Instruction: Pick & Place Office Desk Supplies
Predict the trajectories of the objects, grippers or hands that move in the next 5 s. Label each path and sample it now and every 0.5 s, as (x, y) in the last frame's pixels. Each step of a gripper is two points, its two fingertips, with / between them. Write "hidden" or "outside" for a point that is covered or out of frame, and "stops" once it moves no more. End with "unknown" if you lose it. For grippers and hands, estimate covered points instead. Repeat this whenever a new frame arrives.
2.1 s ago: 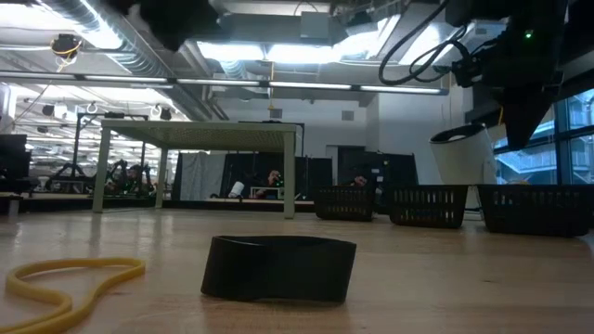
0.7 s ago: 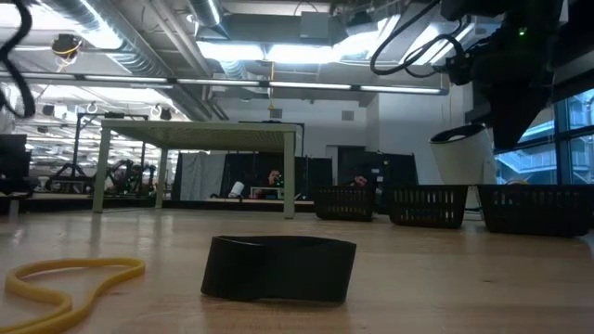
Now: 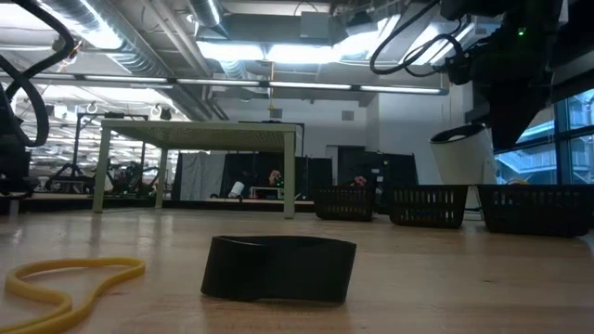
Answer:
yellow rubber band: hidden (13, 205) hidden (347, 6) (342, 8) (339, 9) (341, 11) (345, 13) (351, 11) (418, 32) (480, 113)
robot's left gripper: outside outside (249, 89)/(249, 89) outside outside outside outside outside outside outside outside
robot's right gripper: (498, 149)/(506, 149) (469, 141)/(478, 146) (430, 123)/(438, 133) (389, 97)/(401, 108) (364, 30)/(362, 52) outside outside outside outside (374, 11)/(374, 11) (479, 106)/(479, 106)

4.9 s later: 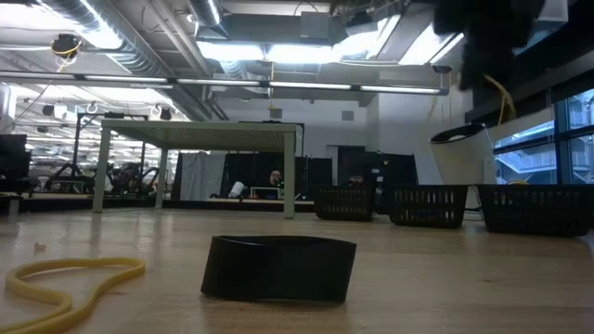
yellow rubber band: (471, 104) (513, 148) (515, 161) (525, 196) (527, 203) stops
yellow rubber band: (63, 296) (63, 296) (63, 296) (63, 296) (63, 296) (63, 296) (63, 296) (63, 296) (64, 297) (97, 266) (177, 186)
robot's left gripper: outside outside outside outside outside (166, 47)/(139, 22) (155, 97)/(86, 50) (185, 135)/(132, 110) (63, 313)/outside (61, 314)/(61, 314) (210, 87)/(210, 87)
robot's right gripper: (460, 89)/(460, 89) (497, 128)/(497, 128) (509, 131)/(509, 131) (516, 131)/(519, 132) (505, 130)/(511, 131) (491, 127)/(499, 129) (480, 123)/(488, 127) (476, 121)/(485, 125) (476, 120)/(485, 125) (473, 119)/(483, 124) (468, 124)/(478, 127)

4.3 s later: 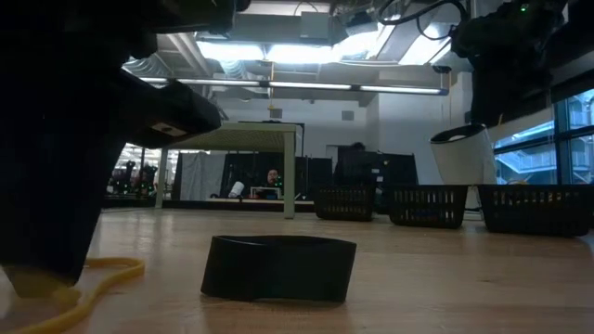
yellow rubber band: (65, 298) (145, 218) (225, 138) (290, 74) hidden hidden (369, 17) (360, 17) (357, 21) (364, 20) (400, 32)
robot's left gripper: outside (177, 164)/(177, 164) (238, 47)/(238, 47) outside outside outside outside outside outside outside outside
robot's right gripper: (474, 119)/(483, 125) (470, 120)/(480, 125) (456, 127)/(465, 132) outside/(398, 14) outside outside outside outside outside outside outside

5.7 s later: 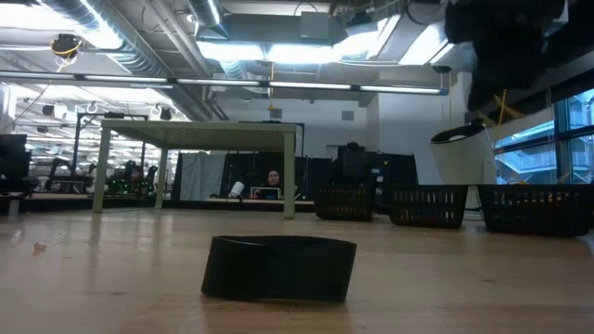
yellow rubber band: (515, 144) (501, 142) (487, 137) (469, 120) (480, 111) (502, 123) (520, 143) (525, 163) (526, 183) (527, 195) (527, 195)
robot's right gripper: (470, 109)/(470, 109) (479, 123)/(479, 123) (466, 88)/(466, 88) (445, 89)/(445, 90) (443, 80)/(443, 81) (495, 108)/(495, 108) (501, 115)/(502, 115) (503, 117)/(506, 119) (490, 113)/(498, 117) (470, 94)/(476, 101) (473, 91)/(478, 99)

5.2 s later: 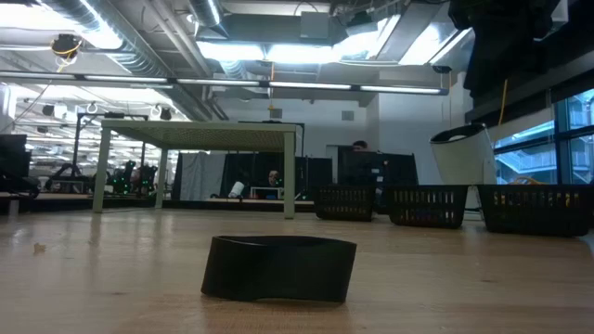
robot's right gripper: (468, 89)/(473, 97) (462, 88)/(468, 96) (461, 88)/(467, 95) (460, 88)/(466, 95) (459, 87)/(465, 95) (432, 70)/(436, 79) (399, 47)/(396, 63) outside outside outside outside

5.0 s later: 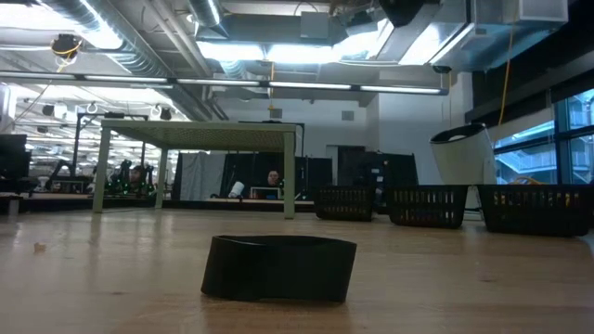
yellow rubber band: hidden (355, 7) (362, 6) (368, 4) (435, 47) (502, 90) (527, 120) (534, 144) (540, 168) (536, 180) (537, 191)
robot's right gripper: outside outside outside outside outside (480, 96)/(480, 96) (524, 114)/(524, 114) (536, 141)/(536, 141) (527, 166)/(527, 166) (522, 178)/(529, 179) (521, 181)/(543, 180)

